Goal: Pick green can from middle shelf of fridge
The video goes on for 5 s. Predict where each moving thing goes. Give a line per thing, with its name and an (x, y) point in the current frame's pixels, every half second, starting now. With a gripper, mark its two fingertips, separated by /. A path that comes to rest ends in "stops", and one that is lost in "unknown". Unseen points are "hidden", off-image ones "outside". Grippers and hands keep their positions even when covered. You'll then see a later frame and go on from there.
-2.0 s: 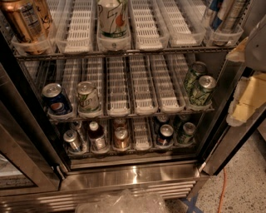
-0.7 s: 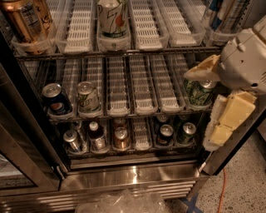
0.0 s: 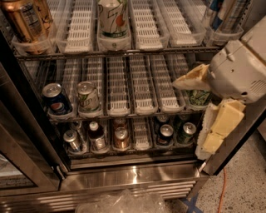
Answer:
robot gripper: (174, 84)/(200, 157) (160, 109)/(185, 178) (159, 118)/(182, 179) (156, 116)/(176, 181) (151, 116)/(165, 181) (151, 113)/(165, 179) (149, 111)/(155, 177) (147, 109)/(136, 170) (148, 105)/(132, 163) (162, 102)/(129, 152) (171, 99)/(129, 141)

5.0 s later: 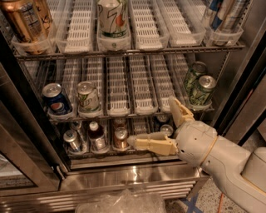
robot gripper: (171, 99)/(129, 141) (174, 99)/(130, 138) (182, 100)/(133, 130) (184, 101)/(133, 129) (185, 99)/(134, 127) (198, 97)/(143, 120) (199, 98)/(144, 120) (215, 96)/(159, 113) (232, 94)/(175, 106) (233, 96)/(176, 108) (233, 99)/(177, 110)

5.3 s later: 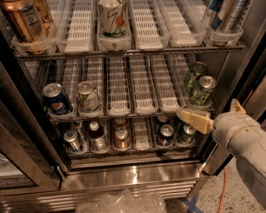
robot gripper: (234, 100)/(178, 112) (236, 95)/(178, 111) (237, 94)/(178, 113) (237, 91)/(179, 112) (219, 92)/(164, 110) (221, 91)/(164, 110) (219, 91)/(163, 109) (224, 86)/(174, 104) (229, 86)/(182, 104) (229, 86)/(183, 104) (229, 84)/(187, 101)

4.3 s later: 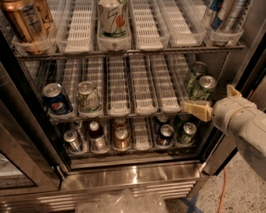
green soda can: (202, 91) (202, 91) (202, 91) (202, 91) (202, 91) (202, 91) (202, 91) (202, 90) (200, 90) (196, 89) (196, 89)
robot gripper: (229, 86)/(182, 104) (229, 85)/(186, 102) (229, 84)/(186, 101) (229, 84)/(186, 101) (227, 84)/(183, 102) (224, 84)/(181, 104) (220, 84)/(178, 106) (221, 81)/(177, 103) (218, 75)/(170, 91) (207, 74)/(176, 85) (204, 74)/(181, 83)

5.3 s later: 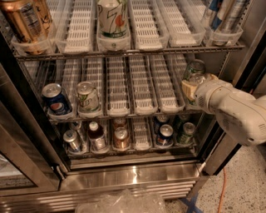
green soda can: (196, 89) (195, 90) (191, 89) (188, 87) (183, 87) (179, 87) (176, 88) (173, 93) (170, 98) (171, 101) (172, 106)
green soda can: (193, 74) (193, 74) (194, 74) (194, 76) (196, 77) (199, 84) (202, 90) stops
robot gripper: (205, 75)/(182, 82) (203, 75)/(181, 84) (201, 72)/(177, 82) (198, 68)/(173, 78) (192, 67)/(168, 79) (185, 67)/(161, 78) (180, 67)/(159, 77) (178, 71)/(158, 81) (176, 76)/(157, 85) (176, 77)/(157, 88) (178, 82)/(158, 92)

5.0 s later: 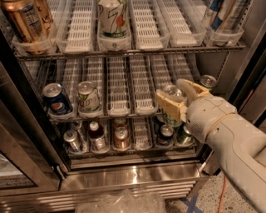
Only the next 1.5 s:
green soda can: (172, 106) (175, 111) (174, 114) (173, 115)
robot gripper: (178, 82)/(158, 92) (182, 85)/(162, 94) (181, 88)/(163, 97) (181, 89)/(163, 99)

